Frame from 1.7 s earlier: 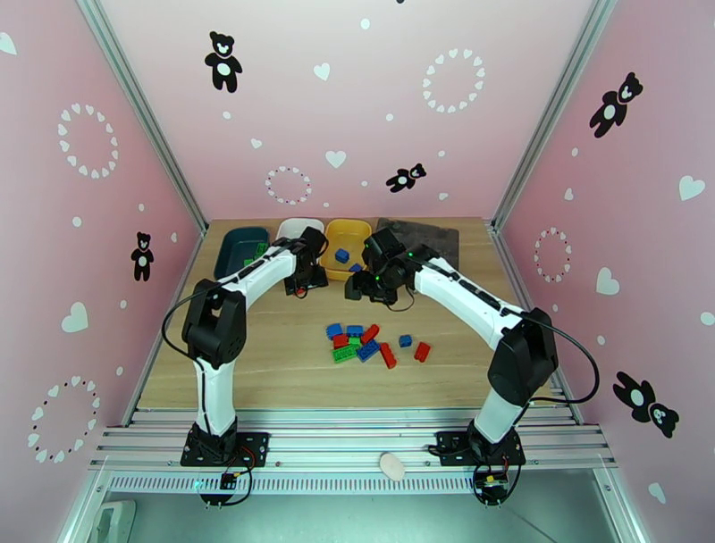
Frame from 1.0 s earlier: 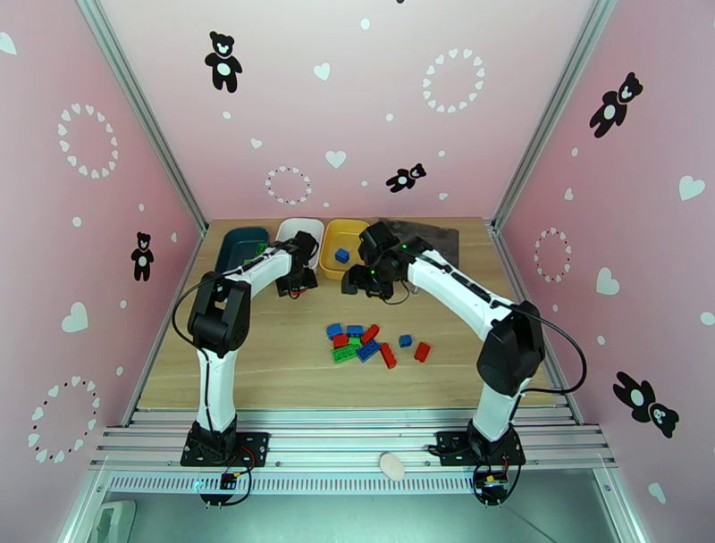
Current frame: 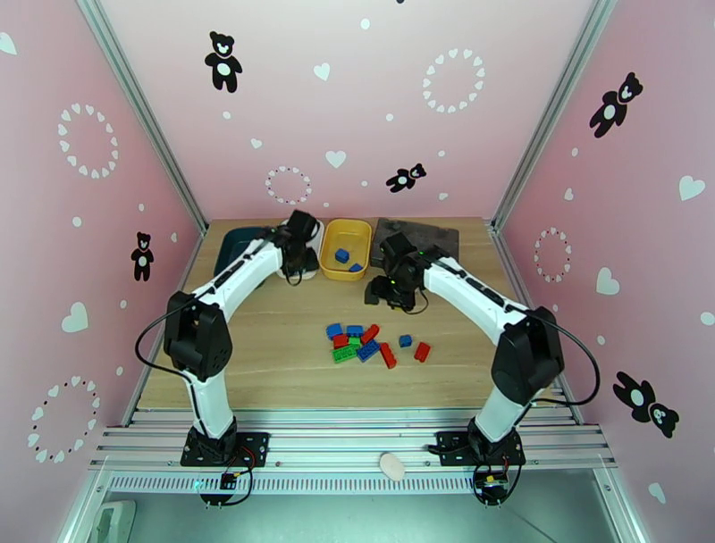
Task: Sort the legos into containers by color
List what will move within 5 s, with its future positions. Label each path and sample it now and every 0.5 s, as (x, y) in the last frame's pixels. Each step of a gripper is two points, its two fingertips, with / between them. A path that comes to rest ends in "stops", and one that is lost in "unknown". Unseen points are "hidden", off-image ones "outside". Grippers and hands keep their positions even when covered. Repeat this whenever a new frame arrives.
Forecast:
short red lego brick: (422, 352) (422, 352) (422, 352) (422, 352) (422, 352) (420, 342) (376, 312) (330, 282) (298, 257) (291, 253) (290, 254)
left gripper: (294, 271)/(306, 268) (287, 262)/(308, 256) (294, 284)/(322, 277) (307, 319)/(337, 311) (294, 315)/(325, 303) (279, 315)/(309, 298) (265, 321)/(291, 302) (258, 326)/(282, 305) (255, 327)/(279, 304) (257, 326)/(282, 303) (272, 326)/(300, 307)
right gripper: (371, 302)/(401, 308) (391, 322)/(422, 331) (403, 336)/(433, 346) (409, 344)/(436, 355) (413, 347)/(432, 354) (413, 339)/(429, 343) (370, 308)/(385, 313) (327, 277)/(343, 284) (297, 252)/(316, 262) (309, 250)/(333, 260) (347, 279)/(374, 289)

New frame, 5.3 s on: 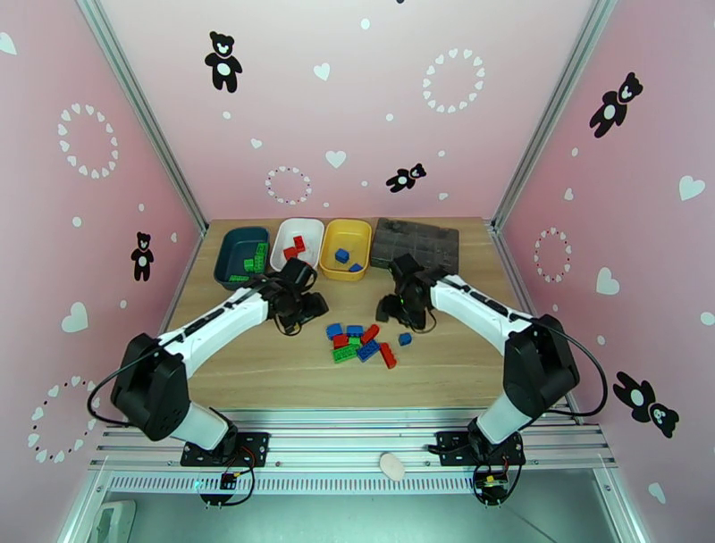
small blue lego brick: (404, 339) (404, 339) (407, 338) (408, 332) (384, 303) (359, 274) (340, 253) (341, 259) (342, 266) stops
left gripper: (292, 327)/(322, 313) (297, 327)/(328, 312) (297, 327)/(328, 312) (296, 326)/(327, 310) (291, 319)/(322, 300) (287, 312)/(316, 290) (283, 308)/(313, 285) (288, 315)/(317, 294) (292, 323)/(322, 304) (290, 322)/(321, 303) (285, 320)/(314, 300)
right gripper: (382, 320)/(411, 330) (394, 340)/(421, 344) (400, 339)/(422, 342) (401, 330)/(417, 333) (378, 299)/(394, 305) (356, 267)/(372, 278) (341, 252)/(359, 264) (358, 300)/(382, 306) (375, 347)/(406, 347) (382, 362)/(404, 357) (384, 360)/(397, 354)

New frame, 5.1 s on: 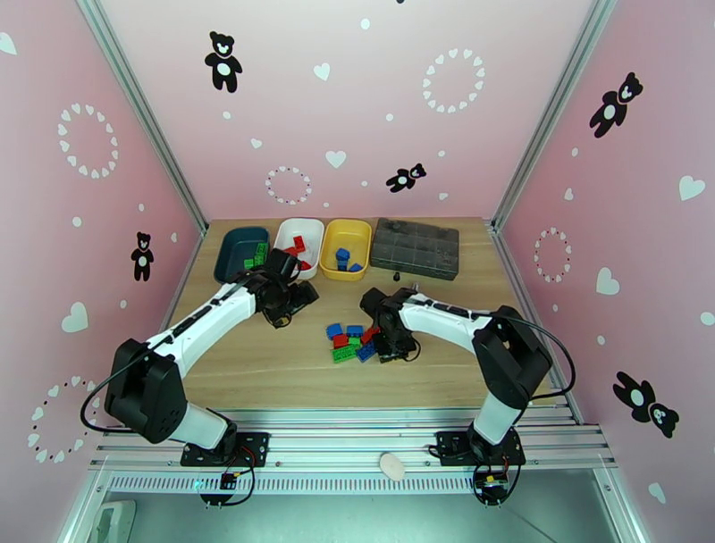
long red lego brick: hidden hidden (319, 265) (300, 260) hidden (294, 261) stops
long red lego brick: (370, 334) (370, 334) (370, 334) (370, 334) (370, 334) (370, 334) (370, 334) (370, 335) (370, 337) (368, 339) (361, 316)
left gripper: (284, 320)/(313, 299) (270, 311)/(295, 288) (259, 305)/(280, 279) (258, 306)/(280, 281) (286, 305)/(315, 291) (339, 315)/(366, 317) (361, 325)/(384, 333) (362, 329)/(383, 337) (361, 331)/(382, 339) (362, 334)/(377, 341) (356, 312)/(368, 315)
right gripper: (384, 359)/(395, 353) (353, 316)/(361, 308) (321, 273)/(326, 263) (312, 259)/(329, 263) (355, 282)/(377, 293) (405, 326)/(429, 339) (422, 348)/(447, 363) (423, 352)/(449, 366) (421, 350)/(446, 364) (419, 348)/(444, 362) (406, 331)/(428, 346)

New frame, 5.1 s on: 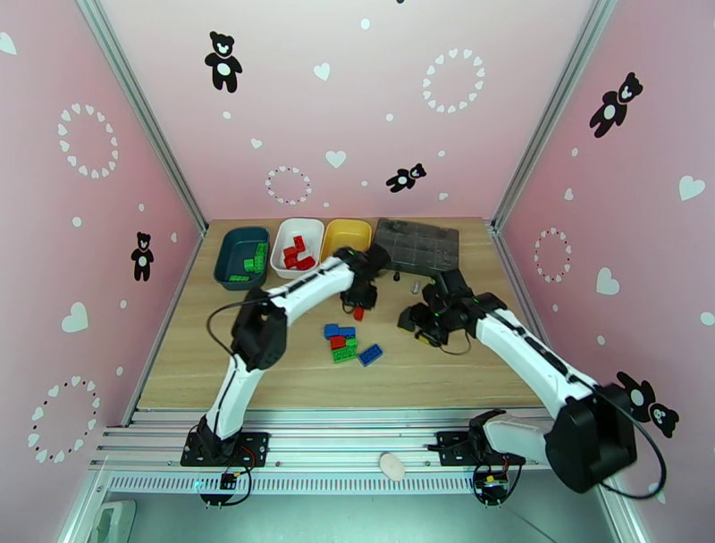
long red lego brick: (360, 311) (295, 259) (293, 258) (292, 257) (292, 257) (292, 257) (292, 257) (292, 257) (292, 257) hidden hidden
long blue lego brick: (370, 354) (370, 354) (370, 354) (370, 354) (370, 354) (369, 354) (370, 354) (371, 354) (372, 354) (363, 304) (350, 262)
left gripper: (354, 306)/(366, 308) (290, 258)/(303, 256) (288, 285)/(310, 280) (286, 312)/(317, 305) (279, 338)/(311, 328) (278, 341)/(311, 331) (278, 340)/(310, 329) (277, 339)/(309, 327) (276, 337)/(308, 325) (293, 305)/(323, 288) (297, 290)/(326, 271)
right gripper: (403, 327)/(425, 342) (360, 295)/(382, 306) (364, 305)/(388, 315) (367, 314)/(394, 323) (366, 349)/(393, 355) (358, 352)/(385, 358) (359, 350)/(382, 355) (361, 349)/(381, 352) (364, 349)/(380, 350) (357, 298)/(372, 301) (349, 252)/(365, 263)

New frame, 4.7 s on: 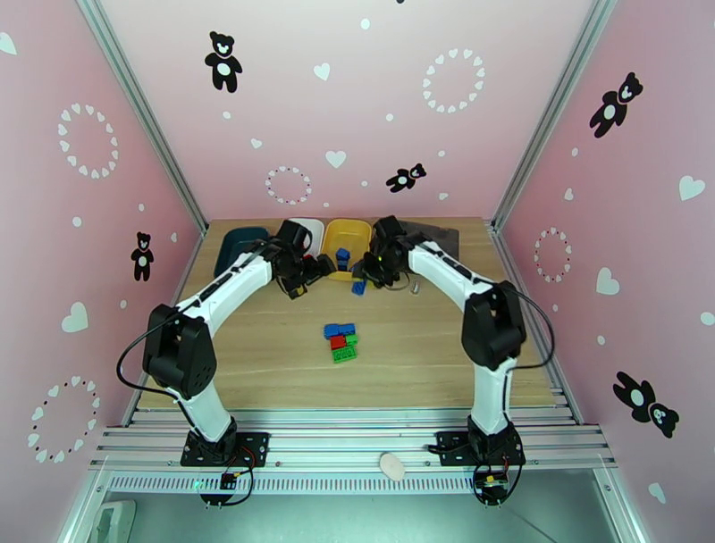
long blue lego brick: (360, 284) (344, 248) (342, 248) (342, 248) (342, 248) (342, 248) (342, 248) (342, 247) stops
square blue lego brick: (332, 331) (332, 331) (332, 331) (332, 331) (331, 332) (331, 328) (334, 295) (335, 257) (339, 256) stops
left gripper: (299, 292)/(330, 273) (296, 289)/(324, 270) (297, 311)/(328, 298) (308, 327)/(339, 320) (315, 333)/(340, 327) (321, 330)/(340, 326) (324, 295)/(342, 291) (318, 262)/(337, 254) (307, 268)/(330, 256) (293, 284)/(321, 268) (278, 324)/(307, 307)
right gripper: (354, 278)/(369, 282) (346, 235)/(363, 251) (362, 252)/(382, 266) (371, 300)/(399, 309) (377, 320)/(406, 326) (376, 320)/(405, 326) (373, 319)/(402, 326) (368, 319)/(397, 326) (362, 321)/(390, 327) (355, 324)/(382, 329) (346, 332)/(370, 337)

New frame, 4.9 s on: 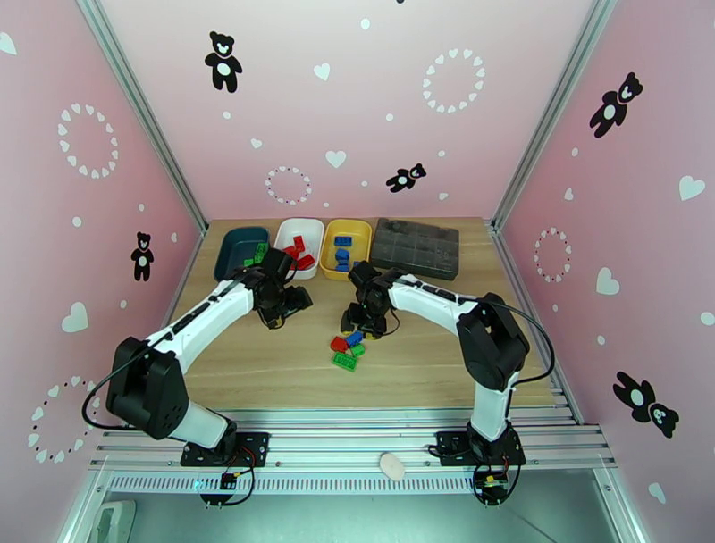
short blue lego brick: (353, 339) (353, 339) (351, 337) (353, 319) (356, 273) (358, 252) stops
square red lego brick: (338, 344) (338, 344) (338, 344) (338, 344) (338, 344) (338, 344) (338, 344) (339, 344) (341, 346) (341, 342) (331, 316)
left gripper: (278, 323)/(307, 306) (275, 328)/(305, 310) (274, 330)/(304, 312) (285, 317)/(314, 300) (294, 296)/(321, 277) (302, 301)/(329, 284) (311, 326)/(340, 311) (320, 347)/(351, 333) (328, 350)/(355, 336) (331, 345)/(350, 338) (322, 319)/(339, 312)
right gripper: (346, 331)/(371, 336) (344, 335)/(366, 342) (344, 335)/(360, 341) (347, 316)/(362, 320) (353, 267)/(369, 278) (363, 257)/(382, 271) (375, 279)/(396, 290) (386, 297)/(409, 308) (390, 302)/(413, 313) (390, 303)/(412, 314) (377, 305)/(399, 316)

